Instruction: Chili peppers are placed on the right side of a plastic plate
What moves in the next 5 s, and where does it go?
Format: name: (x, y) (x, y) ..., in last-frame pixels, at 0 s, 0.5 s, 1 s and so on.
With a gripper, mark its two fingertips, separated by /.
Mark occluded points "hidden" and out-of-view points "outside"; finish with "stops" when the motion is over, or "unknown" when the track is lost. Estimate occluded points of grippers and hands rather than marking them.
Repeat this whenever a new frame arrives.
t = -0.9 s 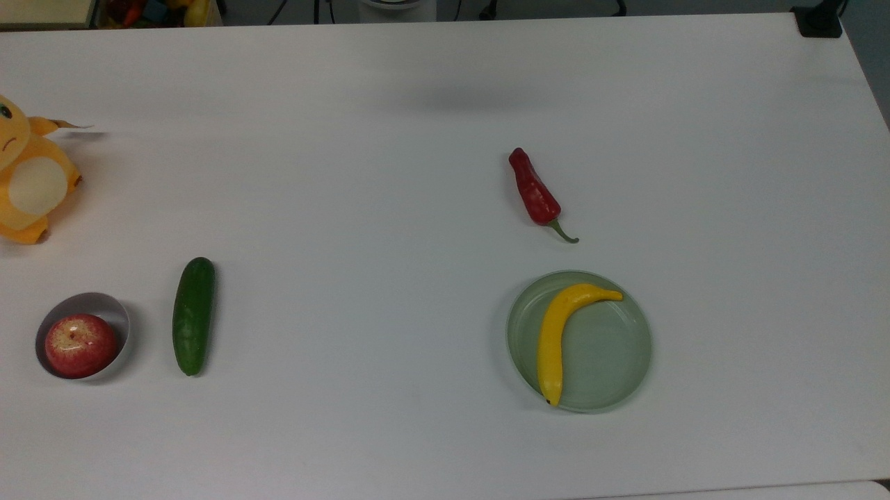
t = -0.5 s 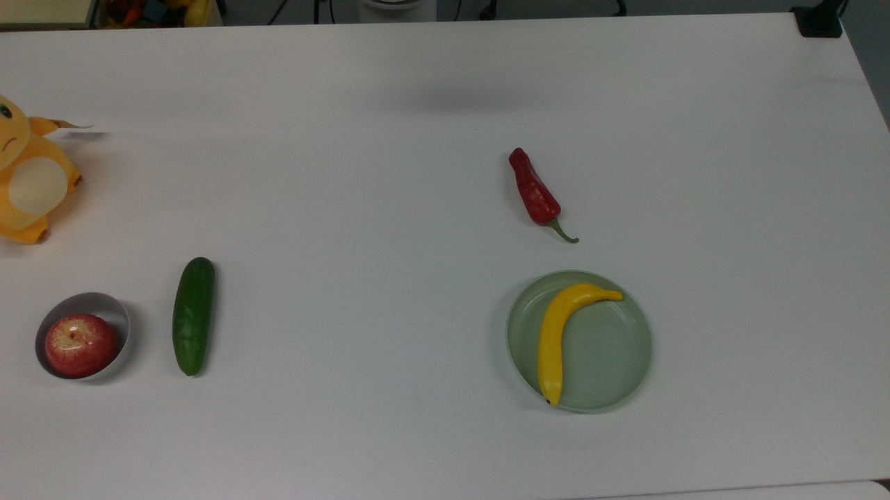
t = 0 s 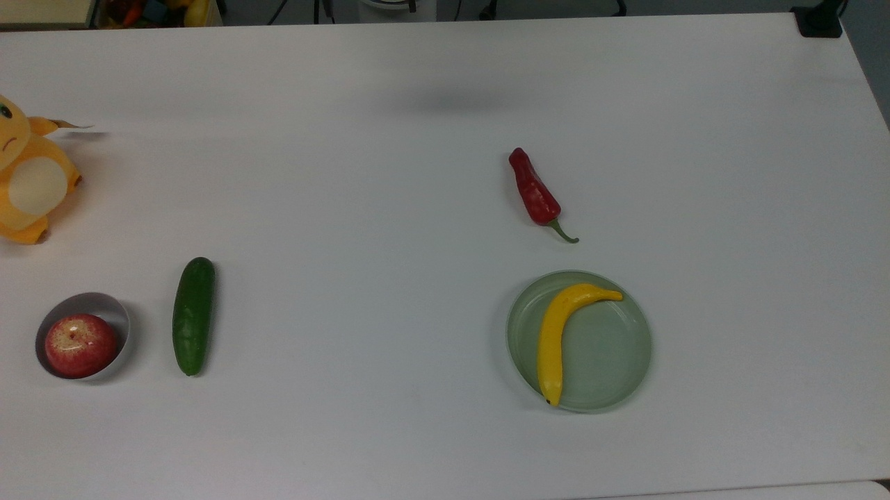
red chili pepper: (537, 194) (537, 194) (537, 194) (537, 194) (537, 194) (537, 194) (537, 194) (537, 195) (539, 196) (528, 202) (456, 242)
gripper: (333, 16)/(408, 11) (393, 29)/(463, 14) (455, 74)/(519, 54) (492, 129)/(551, 112) (508, 162)/(564, 146) (509, 184)/(565, 171) (514, 185)/(558, 175) (519, 183)/(538, 179) (520, 183)/(538, 179) (514, 186)/(535, 182) (444, 218)/(467, 218)

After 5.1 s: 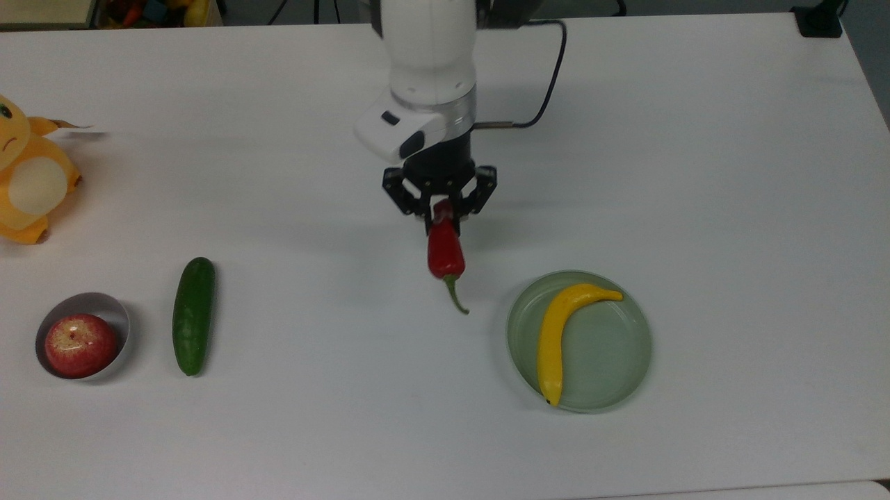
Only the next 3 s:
red chili pepper: (445, 249) (428, 308) (435, 343) stops
gripper: (435, 229)/(458, 228) (417, 295)/(440, 296) (425, 323)/(446, 323) (421, 325)/(459, 325) (416, 321)/(481, 320) (389, 234)/(462, 234) (343, 36)/(420, 40)

